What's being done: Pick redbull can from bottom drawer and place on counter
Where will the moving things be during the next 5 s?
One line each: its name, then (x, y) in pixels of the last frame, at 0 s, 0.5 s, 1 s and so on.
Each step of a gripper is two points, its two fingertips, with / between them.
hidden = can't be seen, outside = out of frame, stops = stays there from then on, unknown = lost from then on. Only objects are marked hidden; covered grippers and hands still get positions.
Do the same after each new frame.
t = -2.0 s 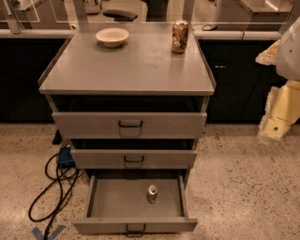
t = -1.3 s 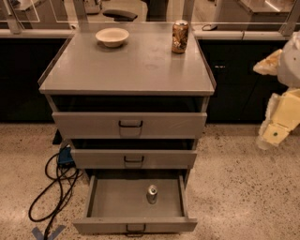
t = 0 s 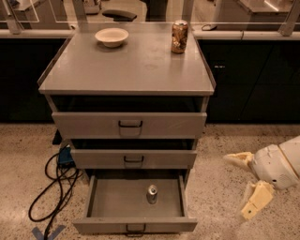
robot gripper: (224, 157)/(240, 219) (220, 163)/(223, 223) (215, 178)/(197, 234) (214, 178)/(191, 231) (208, 185)/(183, 238) (194, 193)/(173, 238) (188, 195)/(167, 238) (190, 194)/(166, 238) (196, 187)/(169, 232) (204, 177)/(176, 219) (215, 164)/(187, 200)

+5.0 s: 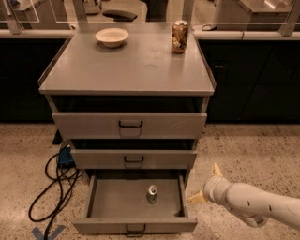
robot gripper: (215, 164)/(187, 200) (216, 165)/(187, 200) (219, 167)/(189, 200) (221, 169)/(191, 199) (218, 167)/(191, 199) (207, 167)/(189, 200) (200, 167)/(191, 203) (192, 172)/(187, 207) (188, 177)/(184, 211) (184, 180)/(179, 214) (177, 183)/(172, 217)

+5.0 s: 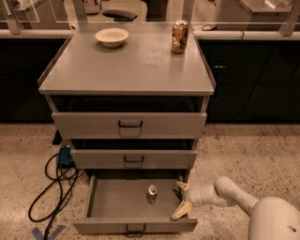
robot gripper: (177, 183)/(172, 217) (169, 183)/(165, 218) (160, 186)/(157, 220) (161, 185)/(156, 219) (160, 183)/(153, 216) (159, 183)/(151, 215) (159, 182)/(148, 214) (155, 184)/(146, 215) (155, 185)/(145, 214) (150, 190)/(145, 206) (150, 191)/(145, 203)

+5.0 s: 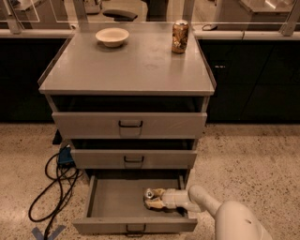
silver Red Bull can: (149, 197) (153, 193) (161, 184) (165, 179) (173, 174) (185, 171) (195, 165) (207, 144) (220, 123) (218, 120) (216, 99)
robot gripper: (150, 191)/(145, 203) (153, 186)/(149, 198) (161, 177)/(157, 190) (165, 171)/(161, 185) (173, 166)/(169, 180) (185, 163)/(181, 178) (195, 158)/(192, 174) (207, 137)/(203, 153) (219, 116)/(215, 132) (217, 113)/(214, 128) (215, 91)/(212, 108)

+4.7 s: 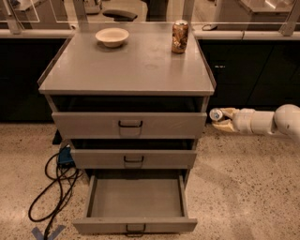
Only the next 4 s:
silver Red Bull can: (217, 116) (216, 90) (218, 66) (220, 42) (214, 17) (187, 20) (166, 41) (154, 60) (154, 61)
robot gripper: (216, 109)/(212, 124) (215, 82)/(212, 99) (218, 56)/(213, 74) (219, 30)/(212, 50) (212, 3)/(203, 28) (181, 10)/(180, 34) (159, 32)/(164, 54) (148, 53)/(156, 72) (150, 53)/(157, 73)

